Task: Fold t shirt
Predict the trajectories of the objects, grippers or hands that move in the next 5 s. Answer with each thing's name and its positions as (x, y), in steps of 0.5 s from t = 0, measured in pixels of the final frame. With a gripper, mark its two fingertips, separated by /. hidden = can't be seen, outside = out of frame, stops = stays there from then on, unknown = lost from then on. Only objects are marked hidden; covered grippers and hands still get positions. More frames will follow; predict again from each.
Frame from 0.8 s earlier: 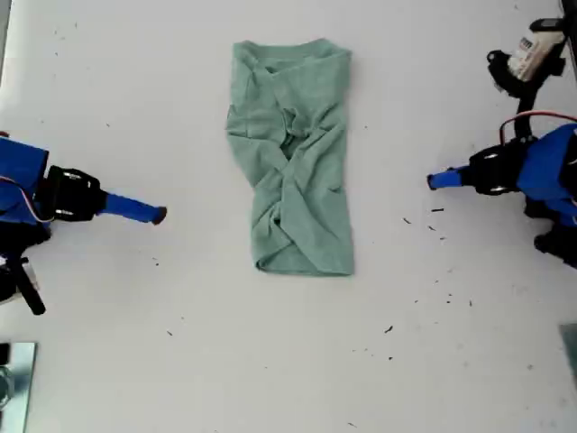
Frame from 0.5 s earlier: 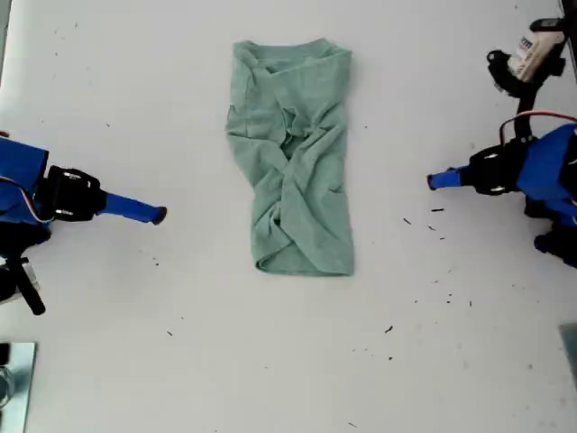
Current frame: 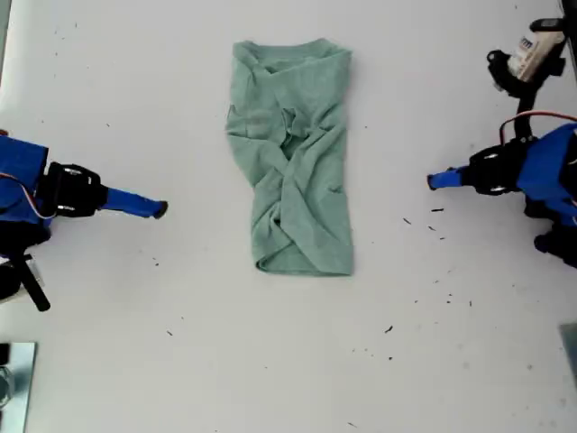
green t-shirt: (294, 155) (294, 155) (294, 155) (294, 155) (294, 155) (294, 161) (293, 180) (290, 184) (285, 161) (285, 146) (284, 146)
robot's left gripper: (158, 221)/(152, 221) (152, 227)/(152, 227) (142, 233)/(142, 233) (170, 236)/(170, 236) (222, 244)/(192, 235) (264, 251)/(235, 241) (275, 257)/(274, 256) (271, 313)/(270, 313) (279, 155)/(277, 155) (207, 88)/(177, 95) (162, 207)/(153, 210)
robot's right gripper: (449, 177)/(437, 180) (449, 176)/(438, 179) (433, 185)/(430, 185) (395, 211)/(390, 211) (373, 222)/(327, 237) (369, 236)/(330, 249) (356, 245)/(354, 246) (358, 265)/(357, 266) (321, 116)/(318, 117) (424, 41)/(393, 36) (441, 182)/(426, 180)

